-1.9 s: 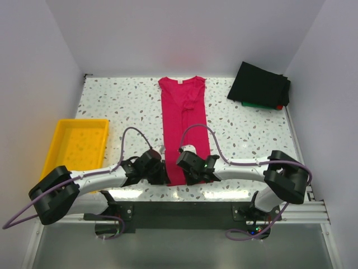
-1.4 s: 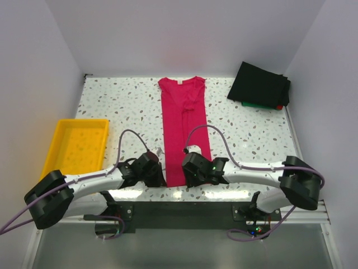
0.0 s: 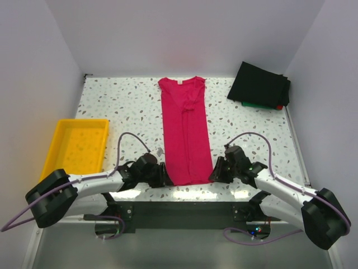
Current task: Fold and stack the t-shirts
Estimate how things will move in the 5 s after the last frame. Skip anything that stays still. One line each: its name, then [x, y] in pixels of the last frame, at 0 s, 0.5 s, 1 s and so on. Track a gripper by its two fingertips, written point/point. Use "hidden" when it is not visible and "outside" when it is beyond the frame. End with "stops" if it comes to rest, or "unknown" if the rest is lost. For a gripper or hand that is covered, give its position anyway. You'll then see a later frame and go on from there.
red t-shirt: [185, 132] [187, 135] [188, 143] [188, 140] [187, 130] [187, 123] [187, 120] [186, 119] [186, 119] [187, 127] [188, 140]
robot's left gripper: [169, 185]/[173, 184] [169, 188]/[169, 188] [167, 198]/[167, 198] [170, 194]/[170, 194] [172, 161]/[172, 161] [171, 134]/[171, 134] [168, 125]/[168, 125] [164, 122]/[166, 121] [167, 124]/[170, 122] [183, 144]/[183, 143] [183, 165]/[183, 165]
robot's right gripper: [209, 179]/[213, 180] [214, 183]/[214, 183] [217, 189]/[217, 189] [219, 183]/[219, 183] [211, 153]/[211, 153] [207, 123]/[207, 123] [208, 114]/[208, 114] [206, 111]/[208, 112] [206, 115]/[213, 117] [201, 142]/[208, 143] [205, 165]/[212, 165]

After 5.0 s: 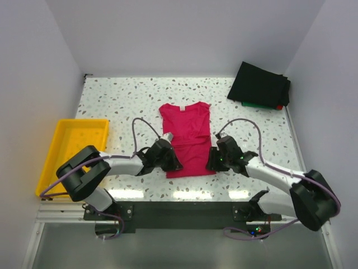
robot's left gripper: [182, 167]/[182, 167] [174, 169]/[177, 169] [170, 165]/[178, 162] [166, 168]/[174, 165] [166, 168]/[174, 165] [165, 169]/[173, 166] [169, 148]/[177, 145] [172, 146]/[177, 145] [170, 141]/[174, 140] [166, 129]/[170, 128] [149, 123]/[153, 121]
robot's right gripper: [206, 167]/[213, 167] [206, 160]/[212, 160] [189, 159]/[195, 158] [187, 155]/[192, 154] [184, 147]/[189, 146] [190, 135]/[195, 134] [193, 130]/[199, 130] [196, 141]/[203, 140] [196, 141]/[203, 140] [186, 142]/[192, 141] [170, 150]/[176, 149]

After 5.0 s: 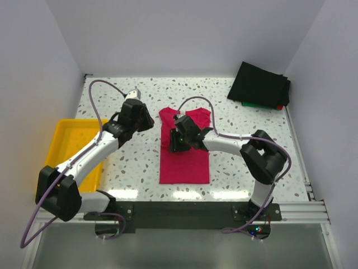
robot's left gripper: [148, 123]/[153, 121] [147, 128]/[152, 126] [156, 138]/[160, 136] [169, 142]/[173, 141] [169, 145]/[171, 144] [163, 146]/[166, 145] [162, 130]/[164, 129] [167, 134]/[168, 134] stops
robot's right gripper: [170, 149]/[175, 149] [164, 142]/[170, 142] [172, 133]/[177, 133] [185, 136]/[190, 137] [196, 139]/[200, 140] [204, 138]/[209, 140] [175, 100]/[181, 100] [164, 105]/[169, 104] [162, 110]/[167, 108] [165, 112]/[166, 112] [171, 107]/[171, 107]

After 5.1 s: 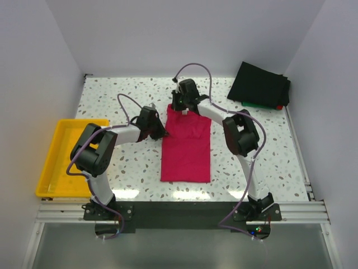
robot's right gripper: [172, 106]/[172, 106] [172, 102]/[176, 102] [166, 111]/[171, 110] [173, 114]/[173, 113] [177, 110]/[178, 109] [174, 113]/[181, 112] [166, 99]/[172, 97] [167, 110]/[171, 109] [166, 104]/[167, 104] [167, 108]/[170, 107] [165, 110]/[170, 108]

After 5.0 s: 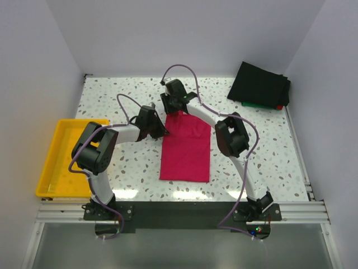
robot's left gripper: [168, 133]/[169, 133] [168, 133]/[169, 133] [168, 133]/[169, 133] [168, 133]/[168, 132] [168, 131]/[168, 130] [163, 128]/[165, 127] [159, 160]/[163, 158] [158, 175]/[163, 173] [156, 177]/[161, 176] [157, 177]/[163, 176] [161, 178]/[163, 177]
robot's right gripper: [165, 110]/[170, 108] [168, 111]/[169, 111] [167, 106]/[167, 106] [169, 104]/[171, 104] [172, 93]/[180, 93] [197, 121]/[206, 123] [209, 168]/[217, 171] [203, 178]/[211, 181] [203, 179]/[208, 181] [206, 181]/[207, 181] [207, 182]/[207, 182]

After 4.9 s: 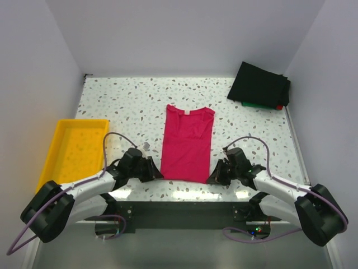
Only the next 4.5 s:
red t-shirt: [187, 145] [188, 148] [187, 158] [189, 153] [188, 145] [187, 137] [186, 129] stops
robot's left gripper: [161, 177]/[163, 177] [165, 183]/[165, 183] [166, 196]/[166, 196] [170, 177]/[170, 177] [163, 145]/[163, 145] [164, 116]/[164, 116] [160, 112]/[162, 111] [162, 110]/[167, 107] [184, 126]/[184, 126] [191, 136]/[191, 136]
robot's right gripper: [207, 182]/[207, 182] [210, 184]/[210, 184] [214, 188]/[214, 188] [219, 181]/[219, 181] [213, 148]/[213, 148] [210, 109]/[210, 109] [200, 100]/[207, 102] [204, 106]/[215, 108] [189, 117]/[193, 117] [197, 132]/[202, 133]

